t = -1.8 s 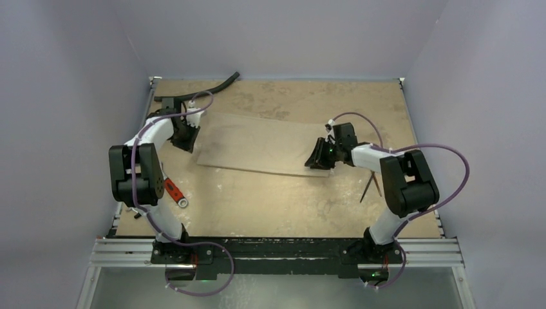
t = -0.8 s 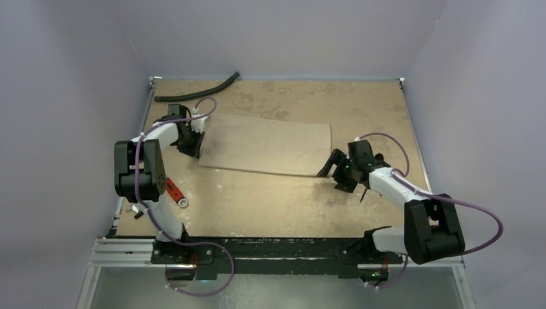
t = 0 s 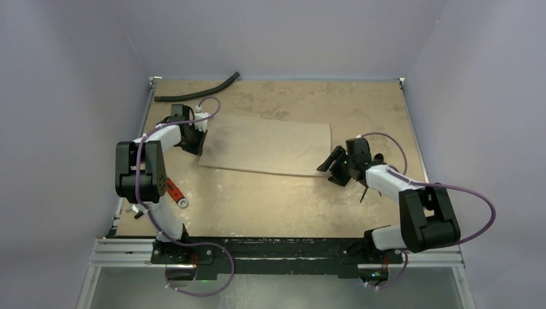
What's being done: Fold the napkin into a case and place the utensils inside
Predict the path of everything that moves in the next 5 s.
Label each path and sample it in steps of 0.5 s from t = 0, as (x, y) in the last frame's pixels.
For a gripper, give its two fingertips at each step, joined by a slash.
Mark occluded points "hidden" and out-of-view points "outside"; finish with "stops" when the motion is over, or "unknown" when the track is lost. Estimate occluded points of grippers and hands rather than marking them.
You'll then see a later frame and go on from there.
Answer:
beige cloth napkin: (265, 146) (271, 146) (277, 147) (271, 147) (261, 146) stops
robot's left gripper: (200, 153)/(202, 154) (206, 152)/(208, 152) (218, 154)/(219, 155) (205, 155)/(207, 156) (208, 154)/(209, 154) stops
robot's right gripper: (319, 169)/(329, 178) (330, 169)/(330, 169) (337, 158)/(338, 158) (326, 153)/(327, 154) (279, 144)/(281, 144) (244, 147)/(246, 147) (262, 151)/(279, 148) (263, 158)/(276, 154) (264, 152)/(271, 150) (263, 156)/(271, 153) (267, 149)/(267, 149)

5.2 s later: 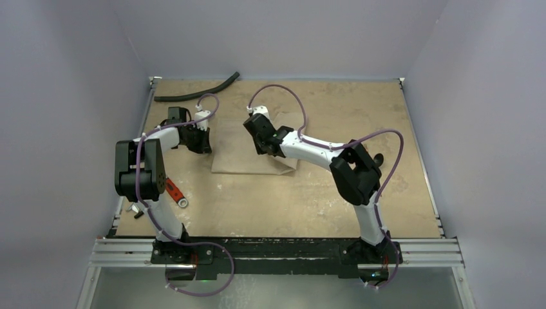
beige cloth napkin: (258, 145) (249, 145) (247, 145) (245, 146) (243, 146) (243, 146) (244, 147) (244, 148) (244, 149) stops
robot's left gripper: (210, 152)/(211, 152) (210, 152)/(211, 152) (210, 152)/(211, 152) (210, 152)/(211, 152) (210, 152)/(211, 152) (210, 152)/(211, 152) (200, 153)/(201, 153) (219, 155)/(219, 155) (222, 170)/(222, 170) stops
robot's right gripper: (263, 146)/(263, 146) (235, 145)/(235, 145) (225, 150)/(225, 150) (219, 154)/(219, 154) (221, 144)/(221, 144) (217, 159)/(217, 159) (214, 138)/(228, 135) (264, 110)/(264, 110) (268, 124)/(268, 124) (274, 116)/(276, 117) (270, 136)/(270, 136)

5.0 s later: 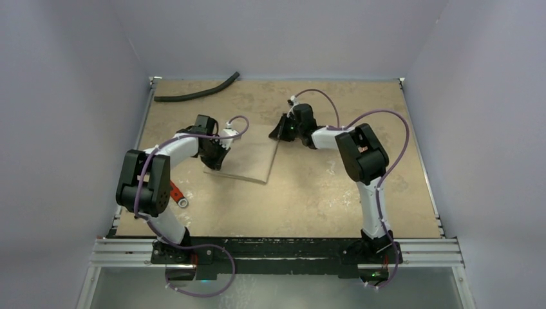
robot's left gripper: (219, 168)/(219, 168) (219, 160)/(219, 160) (217, 162)/(218, 163) (212, 160)/(213, 160) stops
robot's right gripper: (271, 136)/(271, 136) (294, 160)/(294, 160) (290, 137)/(295, 138) (256, 118)/(267, 118) (248, 124)/(256, 123) (249, 126)/(256, 125) (252, 124)/(255, 123) (250, 125)/(257, 123) (254, 125)/(254, 125) (253, 119)/(253, 119) (253, 121)/(257, 119)

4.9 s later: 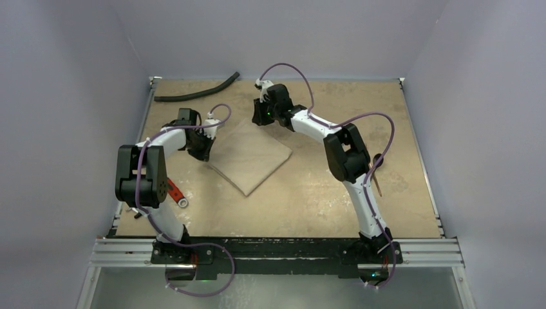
robot's right gripper: (253, 120)/(256, 119) (249, 124)/(257, 121) (254, 122)/(254, 122) (251, 124)/(258, 121) (249, 125)/(253, 123) (252, 123)/(252, 123) (249, 117)/(249, 117) (249, 143)/(249, 143) (247, 163)/(247, 163) (246, 171)/(246, 171) (247, 182)/(247, 182)

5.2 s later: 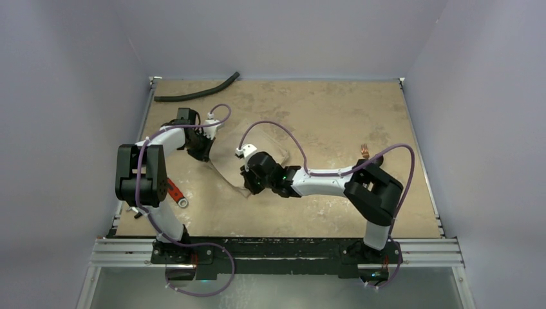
robot's left gripper: (207, 160)/(208, 161) (207, 161)/(208, 161) (206, 163)/(208, 164) (204, 161)/(207, 163) (225, 139)/(226, 140) (225, 140)/(226, 140) (225, 140)/(226, 141) (224, 142)/(225, 142) (223, 145)/(224, 146) (237, 146)/(237, 147) (238, 166)/(238, 166)
robot's right gripper: (245, 185)/(246, 185) (243, 196)/(252, 189) (265, 167)/(265, 167) (277, 160)/(286, 159) (278, 161)/(284, 162) (284, 158)/(289, 159) (283, 158)/(283, 158) (284, 153)/(284, 153) stops

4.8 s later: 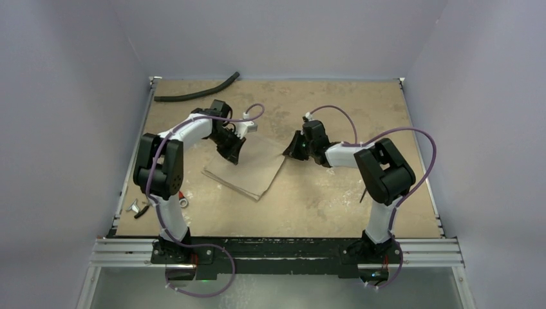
robot's left gripper: (237, 162)/(238, 163) (236, 167)/(236, 167) (236, 167)/(236, 167) (236, 167)/(236, 167) (235, 166)/(236, 167) (235, 166)/(236, 167) (235, 166)/(235, 166) (241, 146)/(242, 146) (232, 146)/(233, 146) (224, 145)/(225, 145) (223, 151)/(224, 151)
robot's right gripper: (284, 153)/(285, 153) (288, 148)/(291, 149) (281, 146)/(281, 146) (281, 152)/(281, 152) (284, 155)/(284, 155) (285, 154)/(285, 154) (285, 152)/(285, 152) (281, 142)/(285, 143) (287, 152)/(292, 154) (281, 155)/(282, 156) (279, 153)/(279, 153)

